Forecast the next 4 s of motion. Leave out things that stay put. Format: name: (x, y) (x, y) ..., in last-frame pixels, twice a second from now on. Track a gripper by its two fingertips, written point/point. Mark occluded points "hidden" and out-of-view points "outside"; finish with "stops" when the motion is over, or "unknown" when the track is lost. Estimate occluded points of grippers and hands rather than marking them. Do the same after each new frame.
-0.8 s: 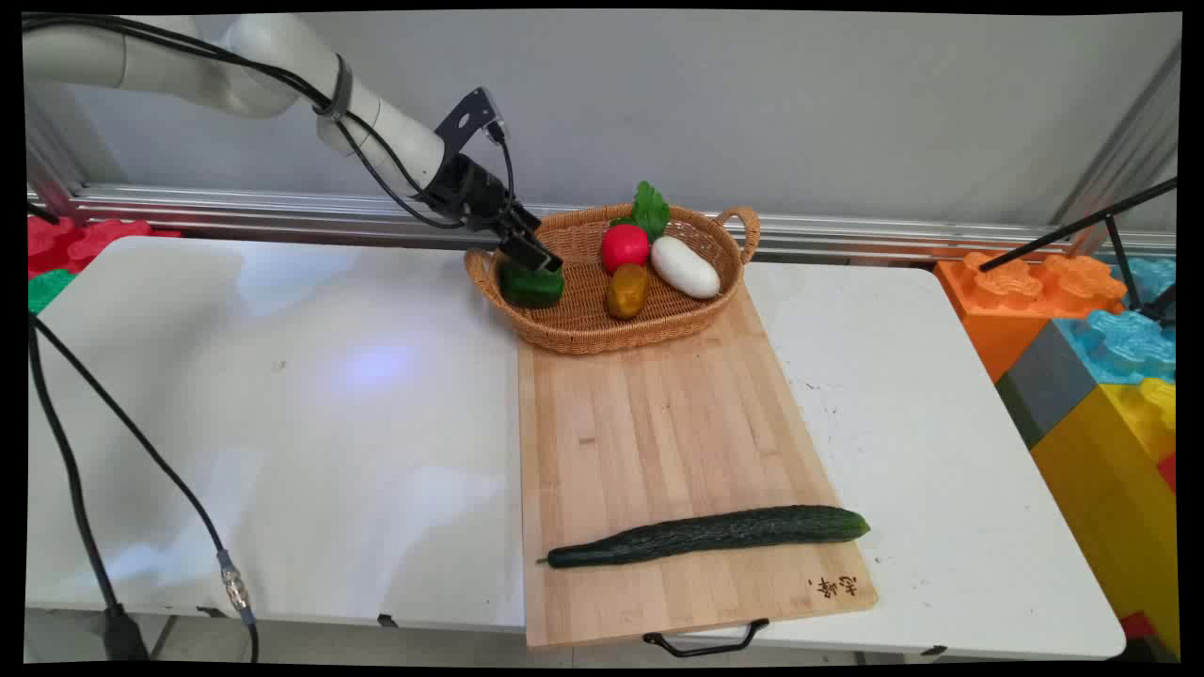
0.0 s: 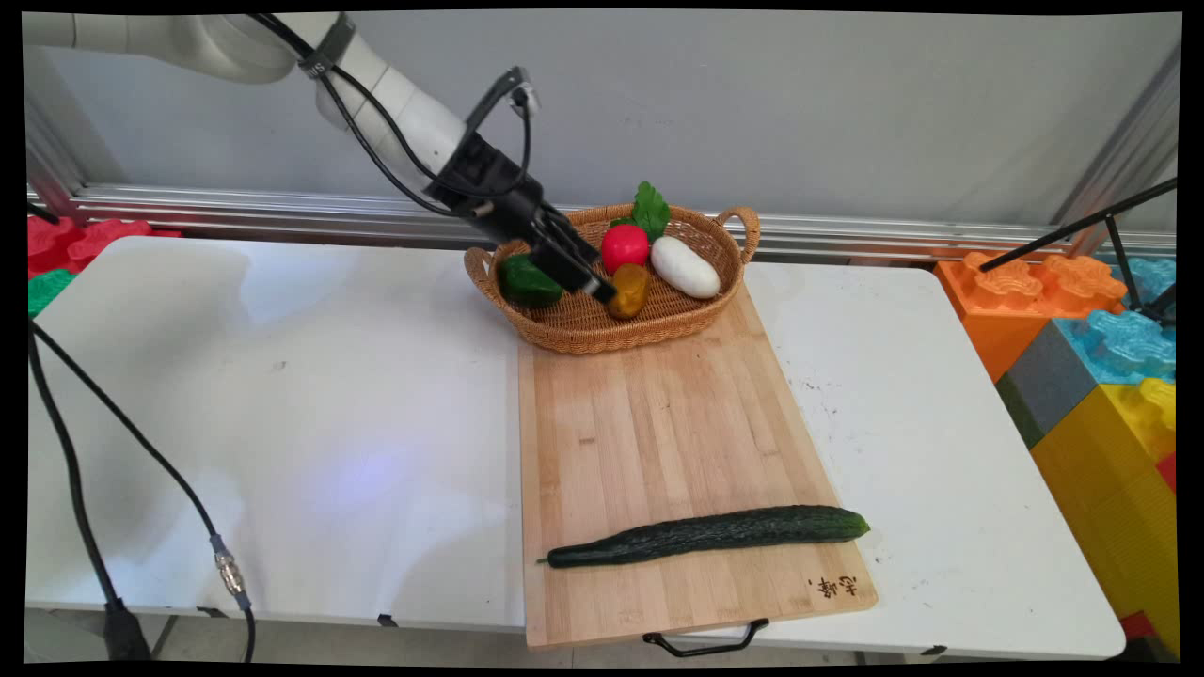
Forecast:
long green cucumber: (715, 532) (715, 532) (715, 532) (715, 532) (715, 532) (713, 527) (729, 506) (722, 413) (689, 302)
robot gripper: (608, 297)/(606, 275) (659, 405)/(645, 365) (707, 504)/(685, 449) (716, 557)/(695, 494) (717, 572)/(702, 510) (717, 549)/(707, 515) (731, 525)/(722, 495) (718, 430)/(710, 402) (686, 314)/(680, 290)

